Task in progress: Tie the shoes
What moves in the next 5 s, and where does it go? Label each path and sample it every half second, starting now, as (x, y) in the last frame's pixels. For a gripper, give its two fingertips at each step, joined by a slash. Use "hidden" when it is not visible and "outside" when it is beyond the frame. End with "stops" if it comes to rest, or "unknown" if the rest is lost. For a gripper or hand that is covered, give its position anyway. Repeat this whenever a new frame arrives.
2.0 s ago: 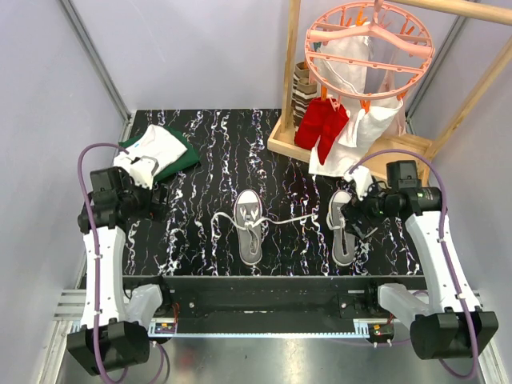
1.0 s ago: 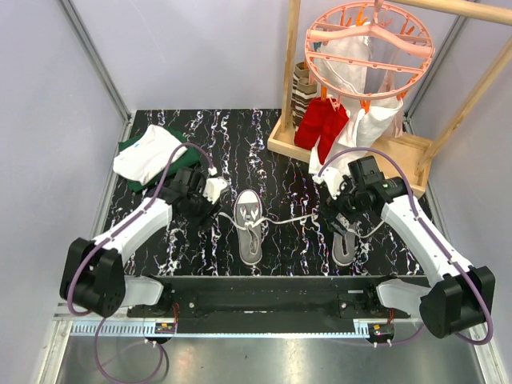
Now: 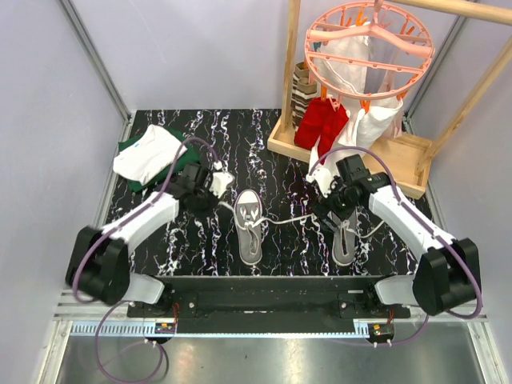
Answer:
white shoelace: (254, 220) (254, 220) (254, 220) (253, 219) (243, 220) (235, 227) (235, 229) (236, 231) (235, 229) stops
robot's left gripper: (211, 214)/(211, 214) (212, 219)/(212, 219) (213, 220)/(213, 220) (210, 221)/(210, 221) (204, 237)/(204, 237) (203, 253)/(203, 253) (203, 256)/(203, 256) (202, 259)/(202, 259) (217, 209)/(217, 209) (213, 193)/(213, 193) (212, 202)/(212, 202)
robot's right gripper: (324, 228)/(337, 209) (308, 227)/(316, 213) (302, 219)/(304, 216) (291, 207)/(291, 207) (246, 198)/(246, 198) (209, 215)/(209, 215) (205, 234)/(205, 234) (202, 235)/(209, 227) (256, 169)/(265, 160) (273, 208)/(281, 199) (237, 251)/(238, 237)

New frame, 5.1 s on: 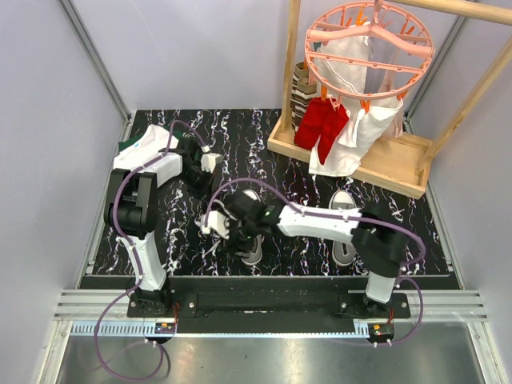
robot's left gripper: (212, 203)/(212, 203) (210, 203)/(210, 203) (211, 203)/(211, 203) (211, 204)/(211, 204) (211, 204)/(211, 204) (211, 205)/(211, 205) (206, 214)/(206, 214) (195, 232)/(195, 232) (205, 216)/(209, 221) (228, 208)/(232, 212) (231, 205)/(235, 209)
robot's right gripper: (232, 257)/(232, 242) (213, 252)/(211, 239) (214, 253)/(211, 245) (217, 253)/(215, 246) (219, 249)/(217, 243) (222, 247)/(222, 247) (239, 239)/(239, 239) (262, 239)/(262, 239) (262, 231)/(262, 231) stops

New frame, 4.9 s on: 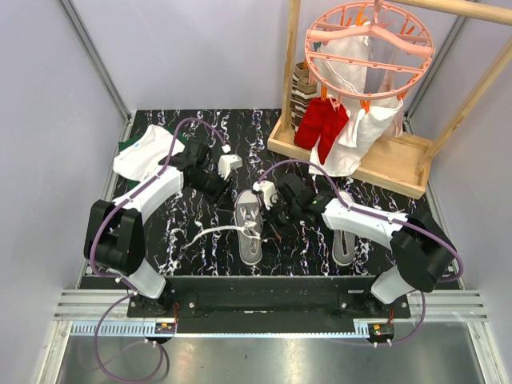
robot's left gripper: (231, 205)/(234, 209) (231, 205)/(235, 209) (236, 209)/(240, 213) (243, 212)/(246, 214) (246, 215)/(249, 216) (246, 219)/(249, 220) (247, 220)/(249, 220) (247, 223)/(248, 224) (248, 223)/(248, 223) (238, 216)/(238, 216) (232, 206)/(232, 206)
robot's right gripper: (262, 237)/(262, 237) (261, 231)/(261, 231) (259, 230)/(259, 230) (259, 229)/(259, 229) (258, 229)/(258, 229) (257, 228)/(257, 228) (257, 228)/(257, 228) (257, 228)/(257, 228) (257, 228)/(257, 228) (255, 229)/(260, 223) (234, 226)/(240, 210)

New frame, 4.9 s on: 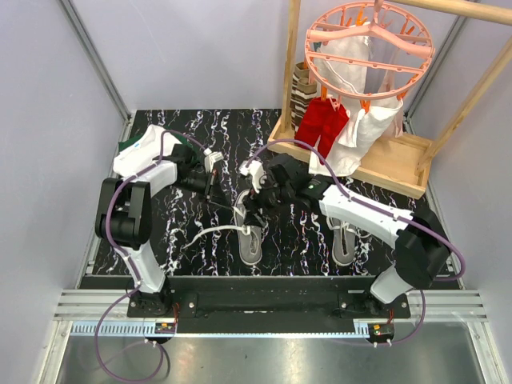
white shoelace: (234, 226) (234, 225) (234, 224) (234, 224) (234, 224) (234, 224) (239, 220) (246, 219) stops
robot's left gripper: (232, 206)/(232, 206) (231, 202)/(231, 202) (231, 204)/(231, 204) (231, 205)/(231, 205) (231, 205)/(231, 205) (231, 206)/(231, 206) (228, 203)/(228, 203) (217, 200)/(217, 200) (204, 187)/(204, 187) stops
robot's right gripper: (245, 224)/(253, 209) (211, 249)/(213, 230) (202, 245)/(202, 226) (201, 239)/(202, 224) (203, 236)/(203, 227) (206, 236)/(206, 236) (232, 217)/(232, 217) (291, 214)/(291, 214) (305, 219)/(305, 219) (296, 235)/(304, 220) (283, 249)/(288, 233)

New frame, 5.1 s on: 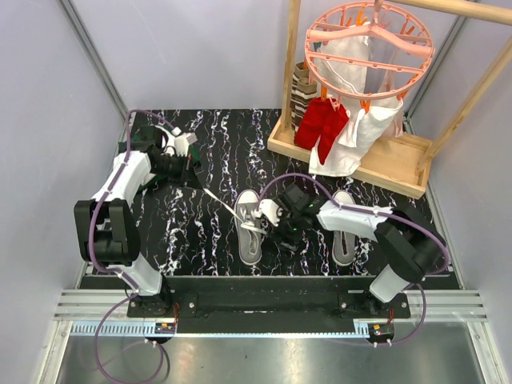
robot's left gripper: (202, 188)/(202, 188) (203, 189)/(203, 189) (192, 185)/(192, 185) (178, 184)/(178, 184) (212, 209)/(212, 209) (233, 209)/(233, 209) (222, 202)/(222, 202) (182, 191)/(182, 191) (181, 202)/(181, 202) (179, 196)/(189, 199) (188, 156)/(201, 183)
robot's right gripper: (282, 248)/(286, 232) (280, 238)/(280, 238) (311, 229)/(311, 229) (312, 236)/(312, 236) (290, 241)/(290, 241) (272, 243)/(272, 243) (279, 244)/(279, 244) (306, 242)/(306, 242) (304, 247)/(304, 247) (292, 244)/(302, 224) (283, 216)/(293, 191)

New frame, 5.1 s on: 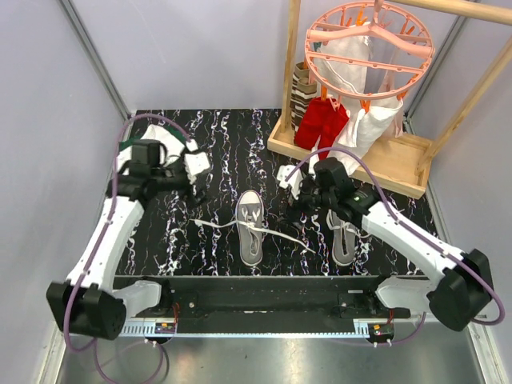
robot's left gripper: (206, 170)/(215, 196) (228, 217)/(228, 225) (230, 217)/(230, 226) (233, 218)/(234, 223) (232, 220)/(233, 225) (233, 224)/(233, 224) (221, 218)/(221, 218) (227, 213)/(227, 213) (231, 220)/(231, 220) stops
robot's right gripper: (281, 220)/(289, 195) (288, 243)/(292, 224) (281, 242)/(283, 228) (276, 237)/(278, 226) (276, 235)/(277, 231) (280, 234)/(280, 234) (285, 237)/(285, 237) (274, 233)/(274, 233) (271, 216)/(271, 216) (279, 235)/(288, 224) (289, 234)/(290, 233)

